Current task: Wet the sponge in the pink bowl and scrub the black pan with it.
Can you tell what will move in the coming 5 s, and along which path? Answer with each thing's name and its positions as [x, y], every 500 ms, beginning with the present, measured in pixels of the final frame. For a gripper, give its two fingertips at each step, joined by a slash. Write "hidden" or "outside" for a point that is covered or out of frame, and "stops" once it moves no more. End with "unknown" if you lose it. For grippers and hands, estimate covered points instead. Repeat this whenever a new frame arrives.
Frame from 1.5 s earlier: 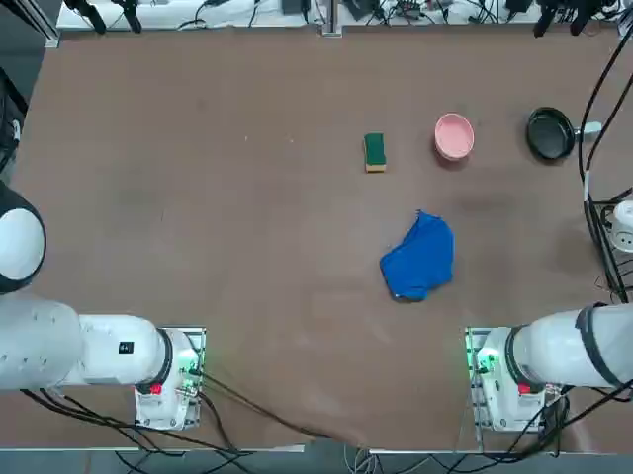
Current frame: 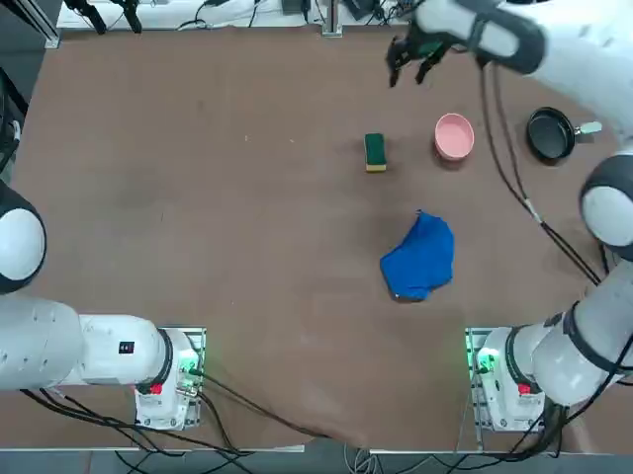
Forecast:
green and yellow sponge: [375, 152] [375, 152] [375, 152] [375, 152] [375, 152] [375, 152] [375, 152] [382, 145] [409, 118] [441, 106] [461, 119]
right gripper: [392, 86]/[418, 83] [379, 113]/[405, 111] [366, 140]/[391, 139] [364, 146]/[389, 145] [362, 153]/[387, 151] [363, 155]/[385, 154] [365, 157]/[383, 156] [374, 151]/[389, 150] [402, 123]/[416, 122] [434, 110]/[448, 110] [454, 122]/[468, 123]

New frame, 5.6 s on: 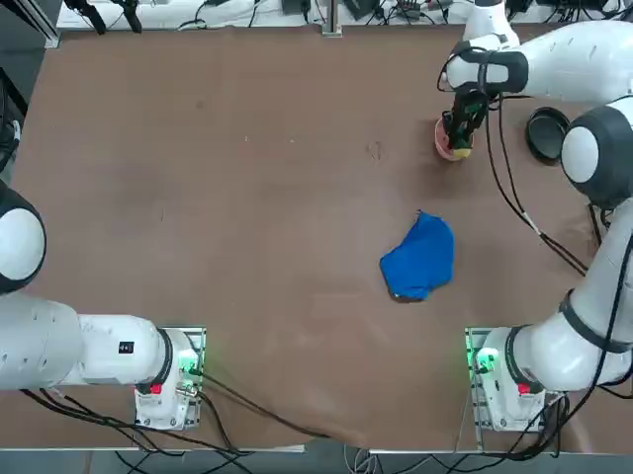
green and yellow sponge: [460, 139] [458, 140] [455, 139] [452, 139] [449, 141] [453, 142] [458, 140] [455, 136] [454, 138] [455, 133] [460, 121]
right gripper: [452, 143]/[466, 144] [451, 144]/[464, 144] [448, 144]/[461, 144] [444, 144]/[458, 144] [441, 145]/[455, 145] [445, 147]/[459, 147] [450, 145]/[464, 145] [447, 141]/[461, 141] [446, 143]/[460, 143] [448, 138]/[461, 138] [453, 125]/[466, 125]

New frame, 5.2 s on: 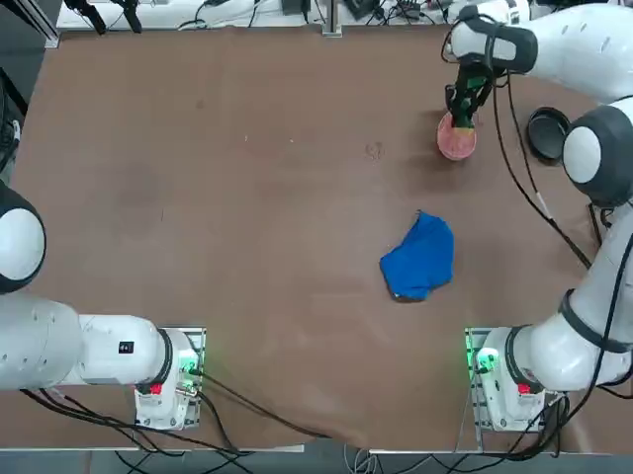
green and yellow sponge: [462, 115] [465, 116] [467, 118] [497, 109] [544, 113] [551, 125] [556, 138] [555, 141] [560, 141] [554, 134] [549, 127]
right gripper: [455, 118]/[469, 118] [458, 119]/[472, 119] [460, 121]/[474, 121] [490, 113]/[503, 113] [537, 115]/[551, 116] [545, 124]/[557, 128] [550, 137]/[561, 142] [549, 139]/[560, 144] [554, 139]/[565, 144] [548, 133]/[560, 138] [543, 126]/[555, 131]

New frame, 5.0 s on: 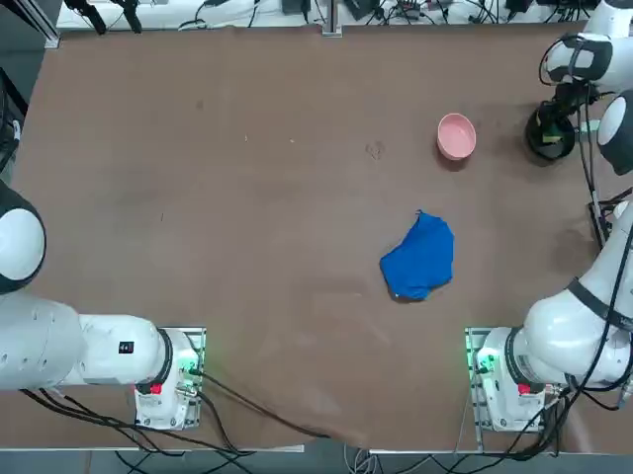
green and yellow sponge: [549, 127] [547, 136] [551, 143] [555, 141] [560, 139] [547, 132] [542, 133] [545, 141] [559, 144] [559, 139] [550, 133]
right gripper: [543, 126]/[555, 131] [541, 134]/[552, 139] [545, 141]/[556, 146] [550, 139]/[561, 144] [555, 137]/[566, 142] [542, 131]/[553, 135] [536, 132]/[548, 136] [540, 139]/[551, 144] [553, 142]/[564, 147] [554, 137]/[565, 142] [544, 131]/[555, 135]

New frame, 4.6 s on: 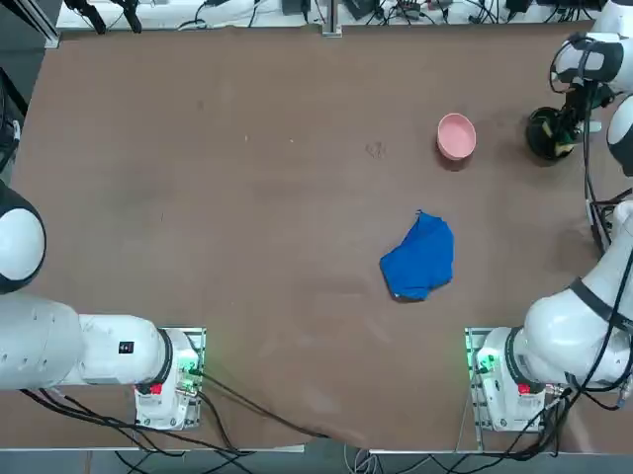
green and yellow sponge: [558, 137] [547, 131] [548, 132] [557, 123] [556, 100] [515, 87] [470, 84] [410, 112] [382, 142] [380, 154] [379, 155]
right gripper: [553, 135]/[564, 140] [541, 130]/[553, 134] [542, 132]/[554, 136] [551, 123]/[563, 127] [550, 100]/[562, 104] [509, 88]/[521, 91] [463, 86]/[476, 89] [404, 116]/[417, 116] [375, 147]/[389, 147] [373, 159]/[387, 159] [372, 160]/[386, 160]

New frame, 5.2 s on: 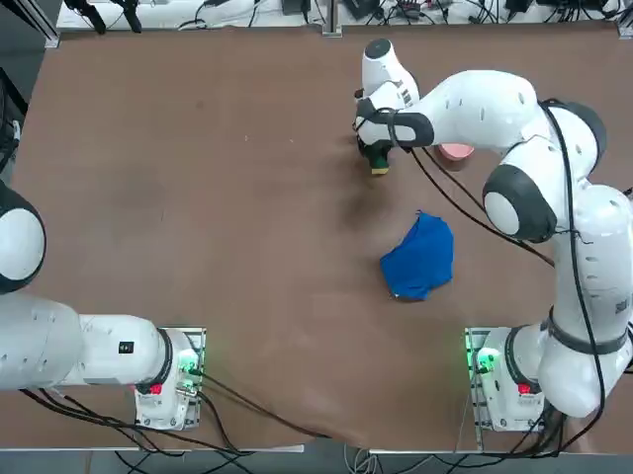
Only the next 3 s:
right gripper: [372, 161]/[386, 161] [367, 162]/[393, 160] [366, 159]/[393, 157] [392, 112]/[419, 111] [426, 69]/[454, 66] [481, 40]/[512, 33] [511, 25]/[545, 23]

